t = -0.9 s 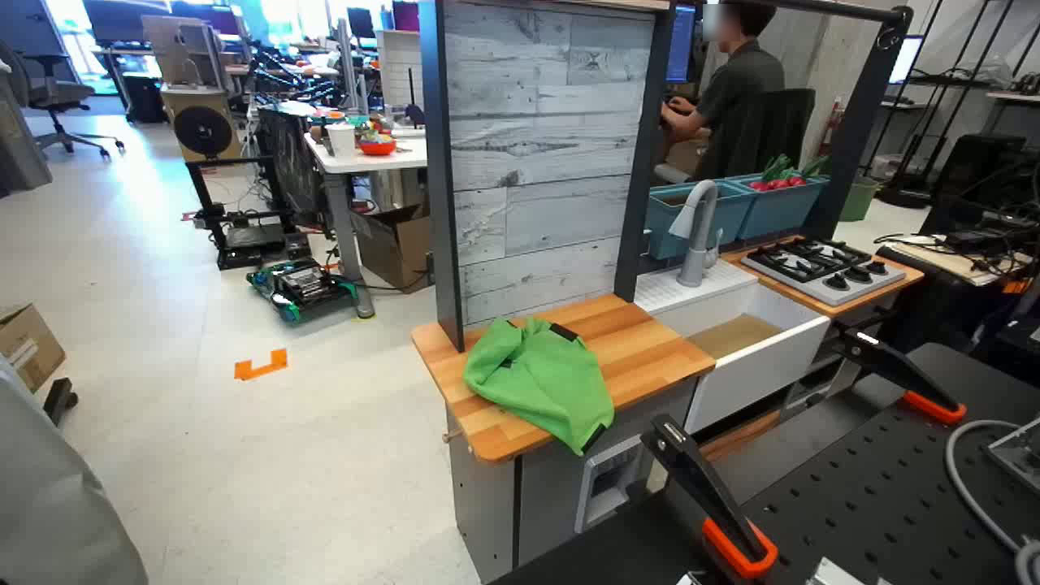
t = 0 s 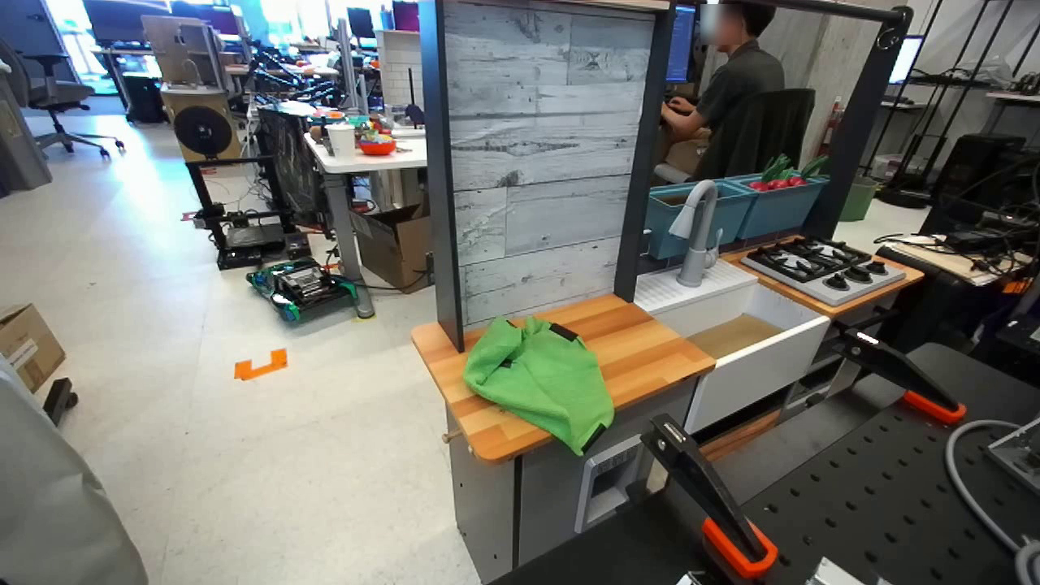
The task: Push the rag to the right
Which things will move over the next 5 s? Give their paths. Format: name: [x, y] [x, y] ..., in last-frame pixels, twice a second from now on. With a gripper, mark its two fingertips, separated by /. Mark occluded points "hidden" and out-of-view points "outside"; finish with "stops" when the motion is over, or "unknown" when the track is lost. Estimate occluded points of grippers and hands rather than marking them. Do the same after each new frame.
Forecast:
green rag: [544, 379] [544, 379] [544, 379] [544, 379] [544, 379] [544, 379] [544, 378] [544, 376] [550, 369] [564, 361] [591, 357]
gripper: outside outside [660, 132]/[585, 139] [636, 242]/[571, 252] [588, 304]/[528, 314] [569, 340]/[511, 350] [566, 351]/[512, 361] [568, 349]/[516, 359] [570, 341]/[519, 352] [582, 336]/[533, 346] [607, 340]/[559, 348]

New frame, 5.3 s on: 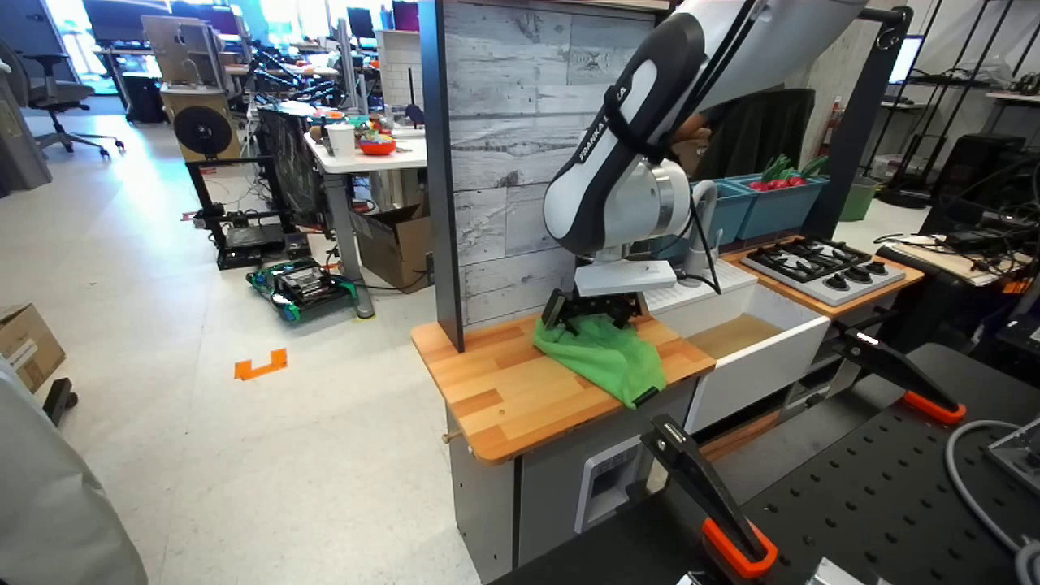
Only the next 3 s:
green rag: [605, 354] [621, 353] [634, 357] [649, 359] stops
gripper: [618, 338]/[571, 345] [635, 339]/[588, 343] [649, 343]/[601, 345] [671, 350]/[622, 351] [690, 353]/[639, 352] [686, 334]/[635, 332] [686, 302]/[633, 301]

